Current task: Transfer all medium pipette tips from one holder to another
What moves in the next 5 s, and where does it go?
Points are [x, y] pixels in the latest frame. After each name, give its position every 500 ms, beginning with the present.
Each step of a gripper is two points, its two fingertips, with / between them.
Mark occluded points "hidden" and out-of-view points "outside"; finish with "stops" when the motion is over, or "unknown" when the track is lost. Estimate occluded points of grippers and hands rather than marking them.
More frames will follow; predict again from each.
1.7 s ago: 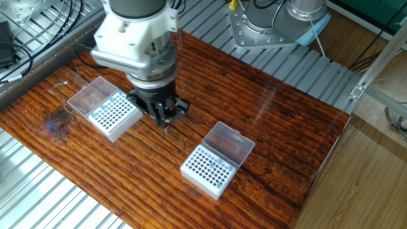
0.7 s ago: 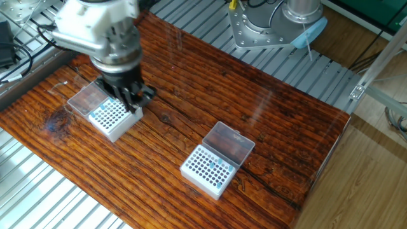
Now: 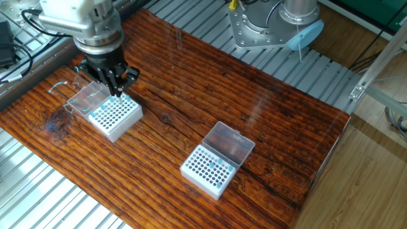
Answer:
blue pipette tip: [120, 99] [115, 99] [113, 101] [113, 103] [113, 104] [115, 106] [116, 107] [116, 107] [116, 107] hidden [116, 107]
gripper: [120, 94]/[117, 94] [117, 94]/[114, 93] [115, 96]/[112, 96] [112, 99]/[110, 99] [114, 100]/[111, 100] [115, 100]/[112, 99] [120, 101]/[108, 99] [120, 101]/[109, 99] [123, 105]/[113, 103] [137, 121]/[129, 118] [158, 133]/[152, 131]

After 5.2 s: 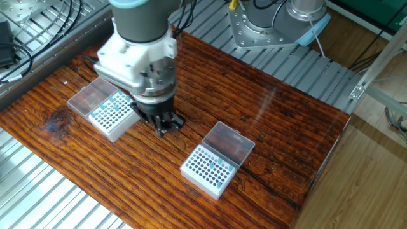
gripper: [164, 135]/[160, 133] [168, 128]/[162, 126] [192, 143]/[185, 141] [211, 157]/[202, 154] [216, 164]/[204, 158] [214, 168]/[203, 162] [216, 171]/[205, 165] [216, 171]/[207, 165] [216, 170]/[208, 164] [216, 169]/[209, 165] [215, 167]/[211, 165]

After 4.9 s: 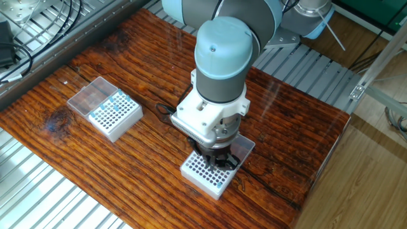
blue pipette tip: [211, 166] [211, 165] [208, 165] [207, 164] [200, 156] [169, 141] [151, 133] [145, 129] [136, 122] [115, 112] [100, 109]
gripper: [215, 168]/[211, 165] [216, 166]/[212, 164] [214, 166]/[211, 163] [212, 163]/[208, 161] [206, 153]/[203, 152] [175, 138]/[173, 137] [149, 130]/[148, 129] [148, 126]/[148, 126] [140, 119]/[139, 119] [117, 105]/[117, 105] [102, 103]/[101, 103]

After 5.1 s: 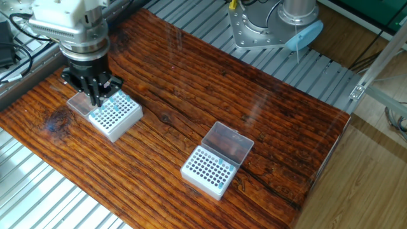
blue pipette tip: [99, 109] [99, 110] [101, 110] [102, 110] [103, 110] [103, 109] [104, 109] [104, 110] stops
gripper: [100, 104]/[100, 104] [99, 105]/[99, 105] [102, 105]/[102, 105] [103, 104]/[103, 104] [103, 104]/[103, 104] [103, 104]/[103, 104] [106, 105]/[101, 104] [107, 105]/[101, 104] [108, 105]/[100, 104] [109, 105]/[100, 104] [112, 106]/[103, 105]

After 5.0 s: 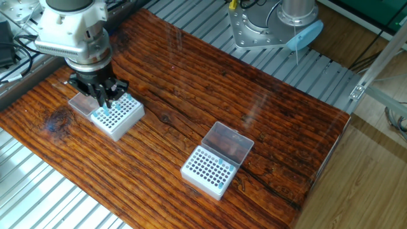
gripper: [112, 106]/[103, 105] [134, 124]/[126, 122] [161, 136]/[154, 134] [166, 136]/[163, 134] [173, 132]/[167, 130] [197, 145]/[187, 142] [218, 152]/[207, 148] [233, 157]/[222, 152] [232, 159]/[222, 154] [230, 159]/[220, 154] [228, 161]/[219, 156]

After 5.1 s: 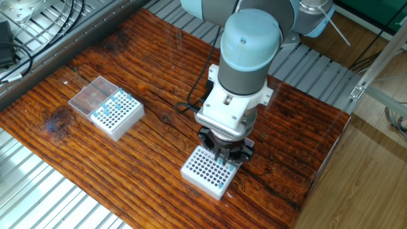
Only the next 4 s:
blue pipette tip: [220, 162] [220, 162] [221, 163] [222, 162] [221, 162] [220, 159] [215, 155] [186, 141] [171, 138]
gripper: [228, 162]/[218, 157] [227, 163]/[219, 159] [227, 163]/[222, 161] [226, 163]/[223, 161] [226, 160]/[222, 158] [226, 157]/[222, 155] [218, 149]/[217, 149] [190, 135]/[189, 134] [172, 130]/[171, 130]

